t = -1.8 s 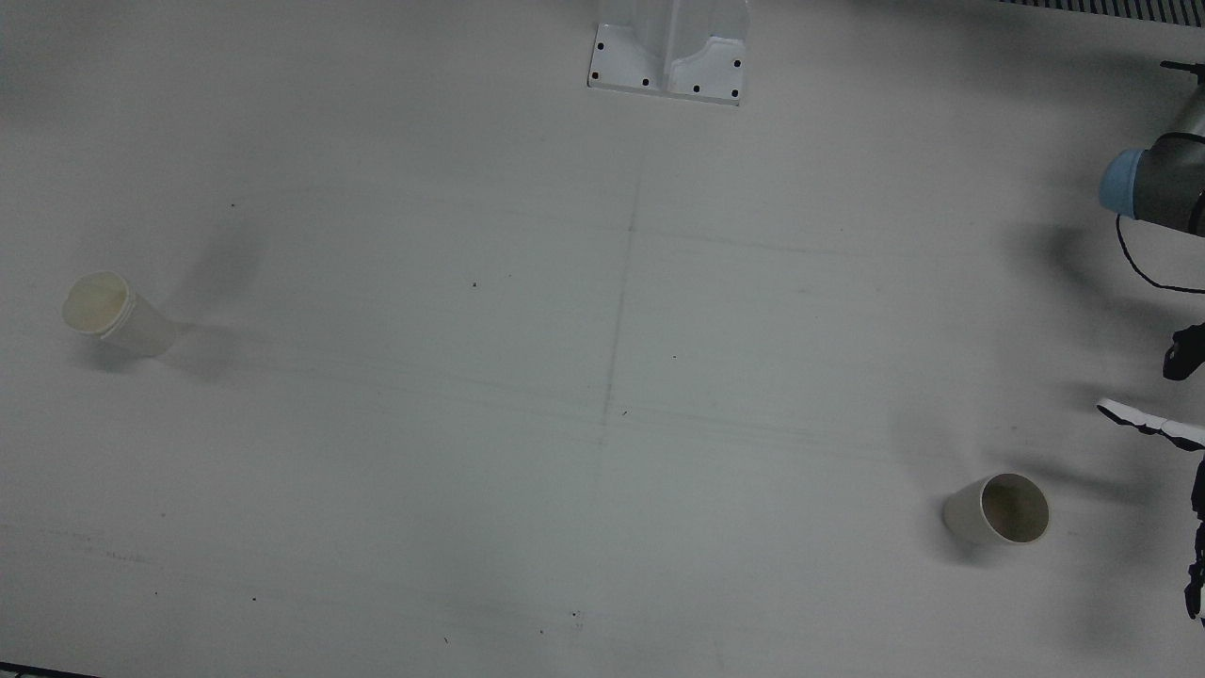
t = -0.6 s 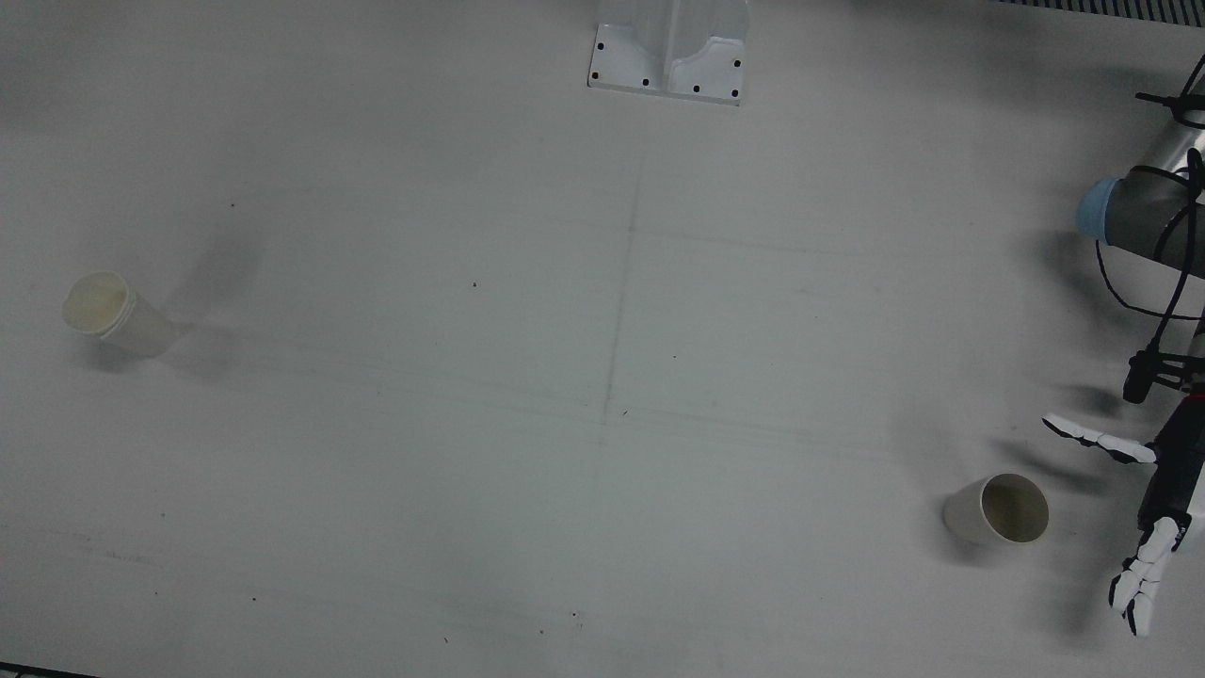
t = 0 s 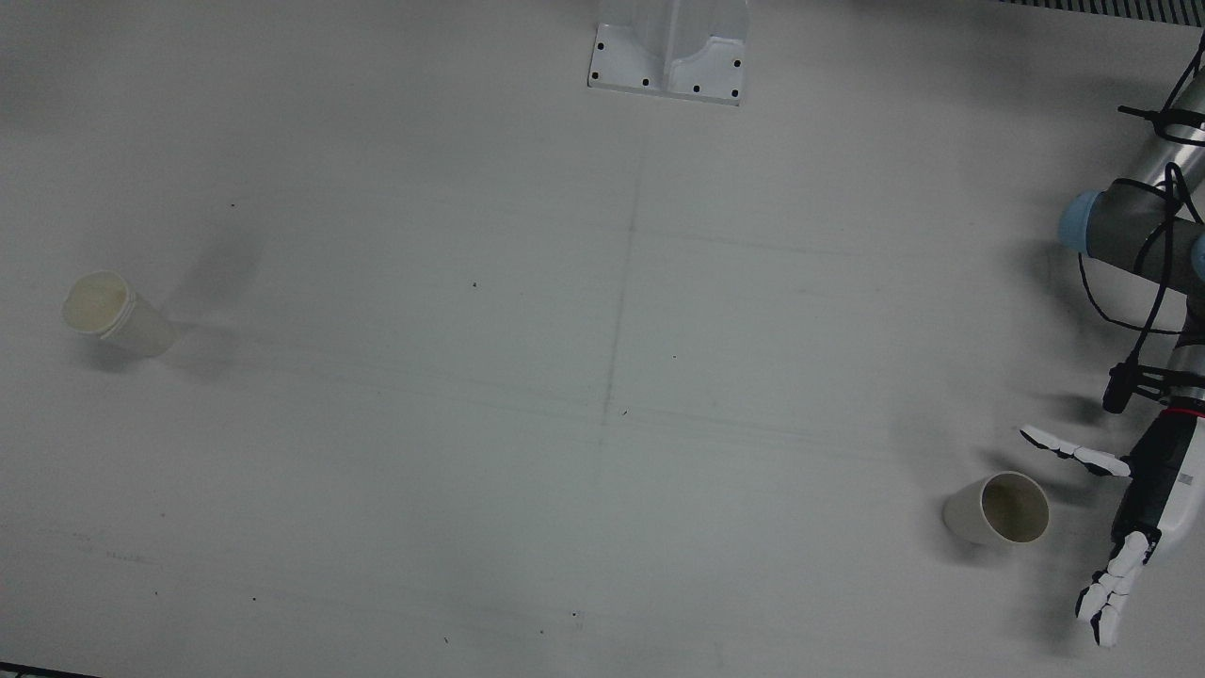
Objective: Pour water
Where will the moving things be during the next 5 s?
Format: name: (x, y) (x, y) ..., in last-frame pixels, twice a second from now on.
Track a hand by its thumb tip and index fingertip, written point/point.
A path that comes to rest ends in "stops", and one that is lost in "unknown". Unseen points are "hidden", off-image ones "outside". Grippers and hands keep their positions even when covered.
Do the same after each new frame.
grey-beige cup: (996, 510) (996, 510) (996, 510) (996, 510) (998, 508) (1004, 499) (1014, 501) (1035, 506) (1056, 512) (1080, 519) (1111, 526)
right robot hand: (1021, 428)/(1081, 614) (998, 428)/(1037, 606) (979, 437)/(1007, 592) (961, 448)/(980, 576) (953, 459)/(959, 558) (973, 469)/(957, 534) (965, 471)/(967, 522) (982, 477)/(988, 528) (1002, 484)/(1009, 534) (1026, 491)/(1036, 543) (1056, 501)/(1074, 556)

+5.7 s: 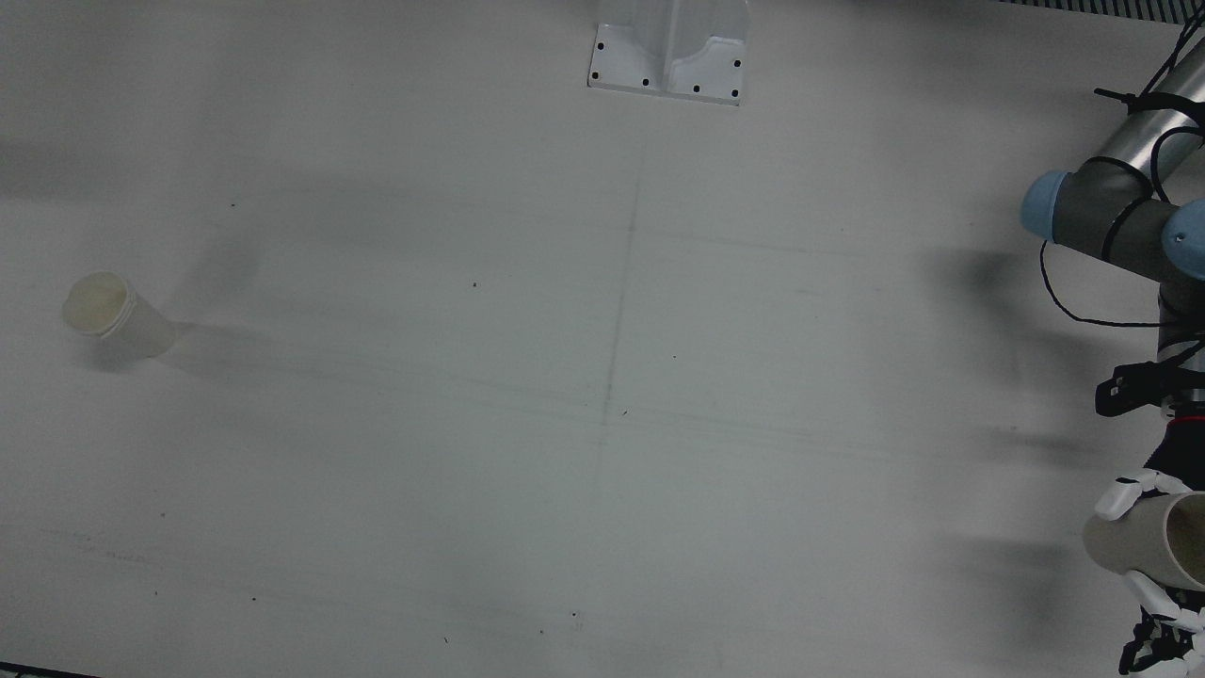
grey-beige cup: (1154, 537) (1183, 542) (1195, 535) (1201, 530) (1203, 526) (1203, 524) (1203, 523) (1203, 520) (1203, 514) stops
left robot hand: outside outside outside outside (90, 260)/(0, 350) (104, 261)/(0, 353) (121, 263)/(0, 357) (136, 265)/(2, 362) (149, 271)/(10, 370) (161, 277)/(18, 379) (170, 281)/(26, 385)
right robot hand: (1100, 514)/(1128, 574) (1132, 504)/(1162, 578) (1144, 498)/(1173, 574) (1152, 492)/(1180, 568) (1157, 487)/(1185, 562) (1158, 483)/(1187, 559) (1159, 479)/(1187, 557) (1162, 475)/(1189, 554) (1171, 469)/(1195, 549) (1179, 463)/(1202, 544) (1183, 460)/(1203, 541)

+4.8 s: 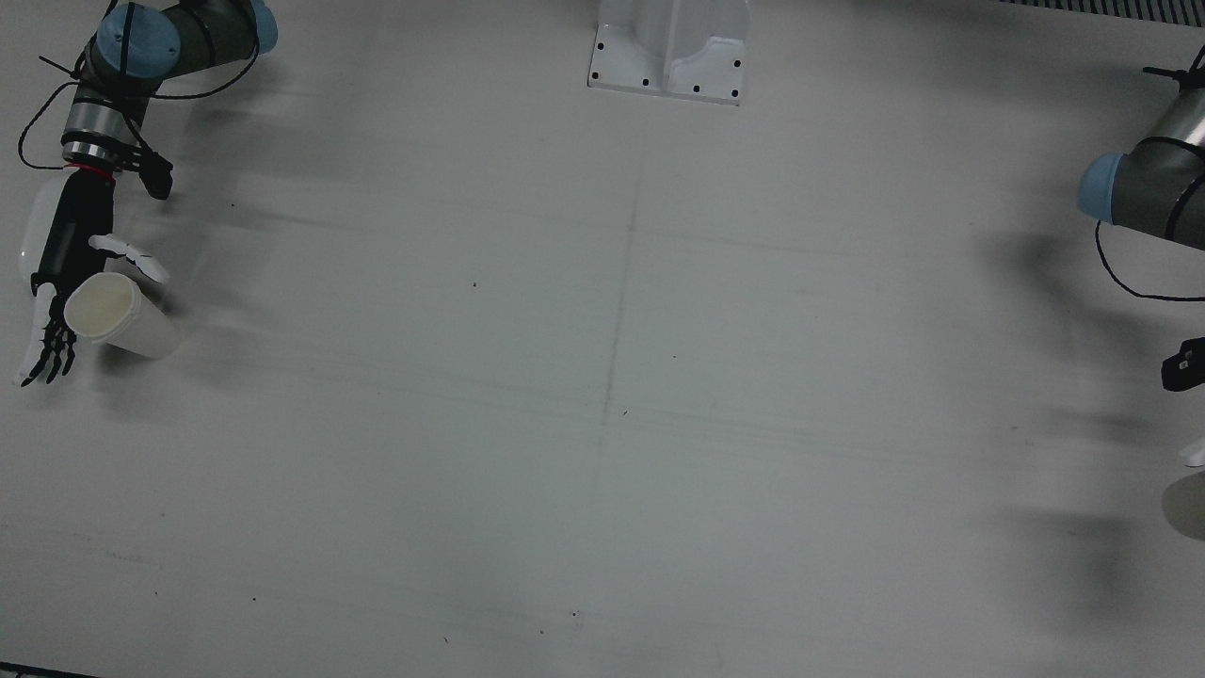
grey-beige cup: (1203, 505) (1203, 506) (1203, 507) (1203, 507) (1203, 506) (1203, 505) (1203, 506) (1203, 507) (1125, 478) (950, 414) (776, 350)
white plastic cup: (120, 316) (120, 316) (120, 316) (120, 316) (121, 317) (121, 318) (105, 311) (89, 305) (21, 284) (30, 281) (39, 277)
left robot hand: (168, 281)/(23, 384) (173, 282)/(32, 386) (177, 283)/(39, 389) (175, 290)/(36, 397) (176, 297)/(59, 395) (175, 304)/(87, 387) (156, 307)/(91, 361) (138, 311)/(94, 335) (54, 284)/(7, 316) (78, 284)/(22, 317) (101, 284)/(38, 318)
right robot hand: (1184, 460)/(1203, 541) (1182, 461)/(1203, 542) (1181, 461)/(1203, 542) (1181, 461)/(1203, 542) (1182, 460)/(1203, 542) (1184, 458)/(1203, 541) (1182, 459)/(1203, 541) (1181, 460)/(1203, 542) (1061, 437)/(1083, 506) (896, 372)/(906, 440) (732, 308)/(729, 373)

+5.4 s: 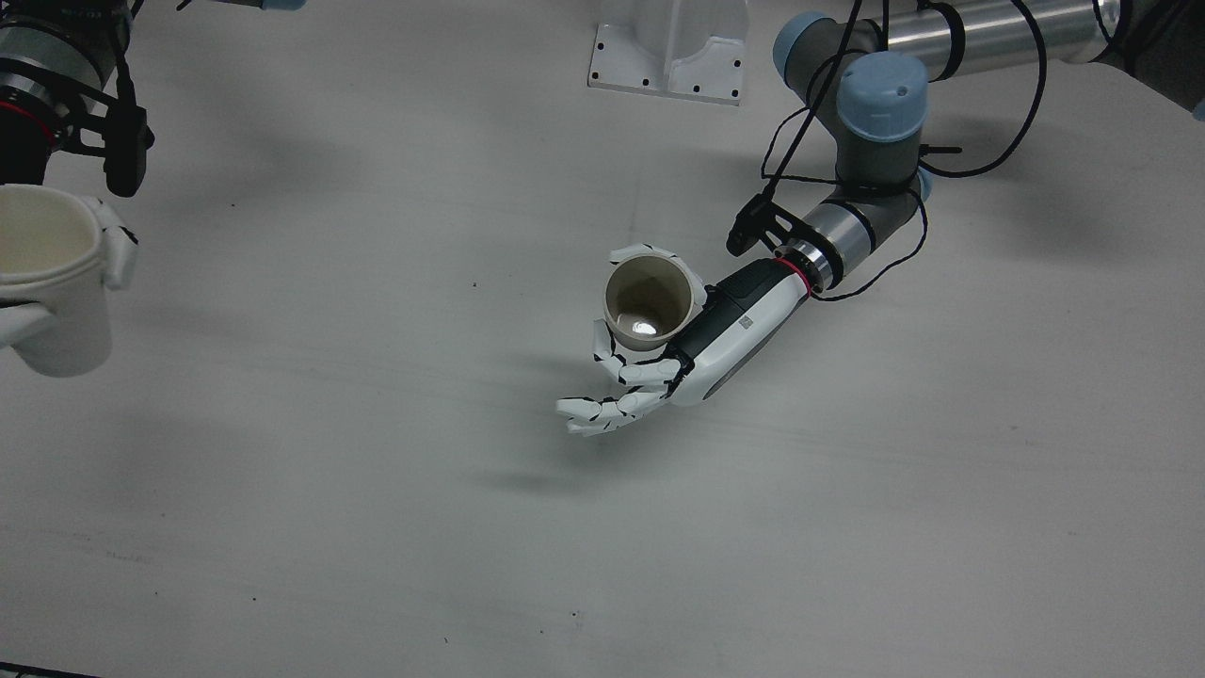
grey-beige cup: (648, 303) (606, 283) (564, 264) (543, 239) (537, 231) (536, 230) (560, 255) (656, 333) (889, 452) (1139, 530) (1153, 536)
white plastic cup: (45, 275) (187, 209) (328, 142) (330, 130) (287, 116) (235, 100) (149, 79) (43, 56) hidden hidden hidden
left robot hand: (119, 284)/(49, 318) (254, 223)/(199, 241) (389, 161)/(350, 164) (386, 157)/(352, 159) (346, 151)/(310, 149) (298, 140)/(258, 134) (213, 118)/(156, 106) (104, 89)/(19, 70) outside outside outside
right robot hand: (610, 260)/(599, 324) (572, 239)/(557, 303) (535, 219)/(514, 283) (515, 193)/(494, 259) (510, 186)/(488, 252) (509, 185)/(487, 252) (537, 213)/(509, 277) (632, 300)/(604, 358) (832, 428)/(840, 484) (1068, 506)/(1094, 562) (1084, 488)/(1112, 566)

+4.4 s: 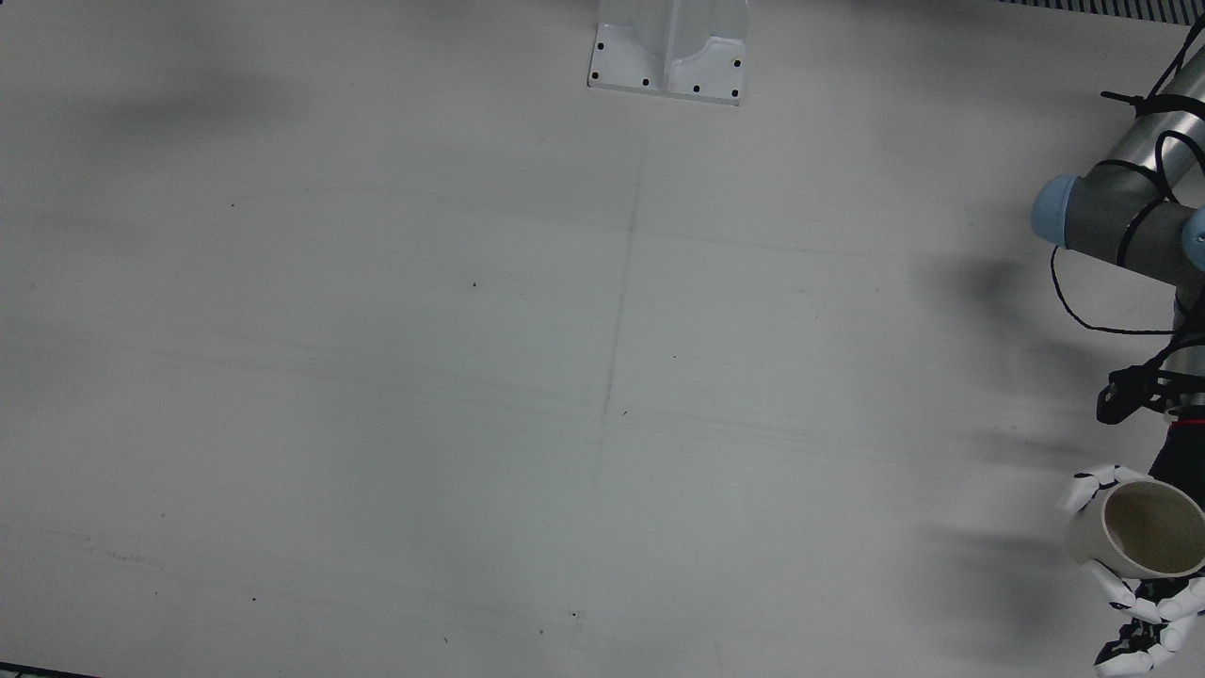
grey-beige cup: (1137, 529) (1152, 536) (1166, 542) (1158, 538) (1147, 534) stops
right robot hand: (1066, 508)/(1092, 561) (1082, 491)/(1110, 566) (1098, 473)/(1128, 570) (1105, 463)/(1134, 586) (1111, 454)/(1138, 603) (1133, 448)/(1164, 604) (1159, 442)/(1195, 600) outside outside outside outside

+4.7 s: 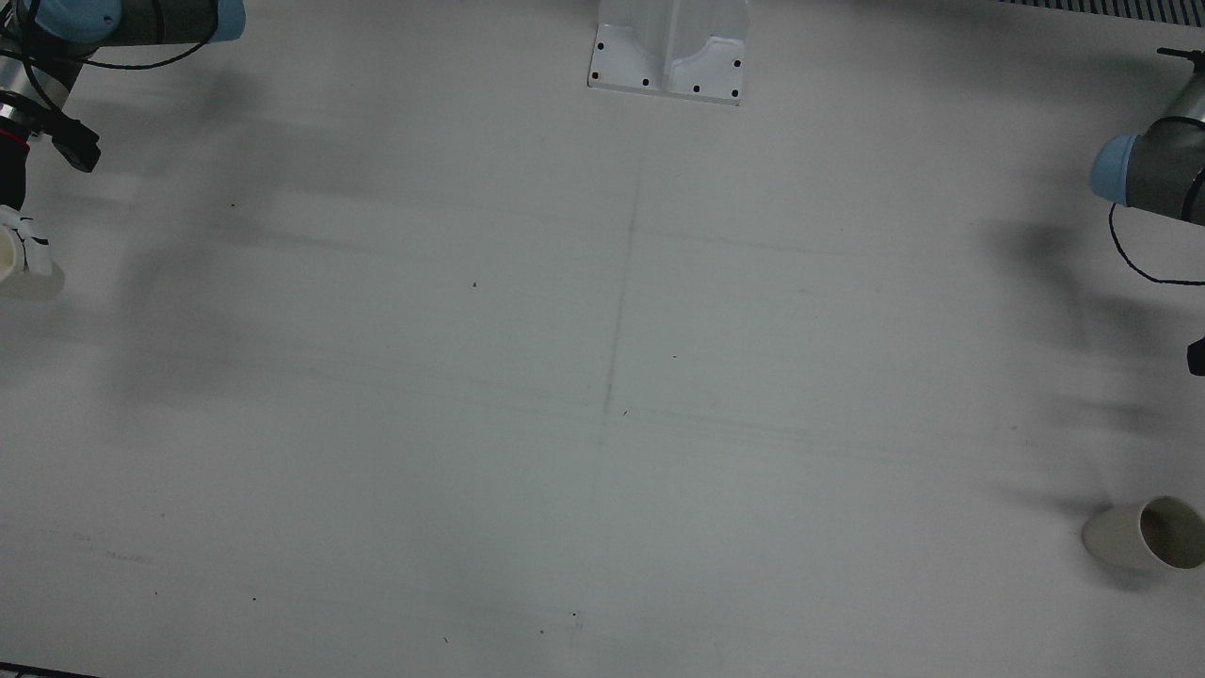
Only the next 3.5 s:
white plastic cup: (6, 262) (4, 279) (2, 297) (0, 314) (18, 313) (37, 312) (55, 311) (60, 302)
left robot hand: (43, 273)/(0, 301) (36, 287)/(0, 317) (30, 302)/(0, 332) (23, 316)/(0, 348) (44, 298)/(6, 362) (66, 279)/(12, 375) (89, 259)/(18, 389) (64, 193)/(6, 312)

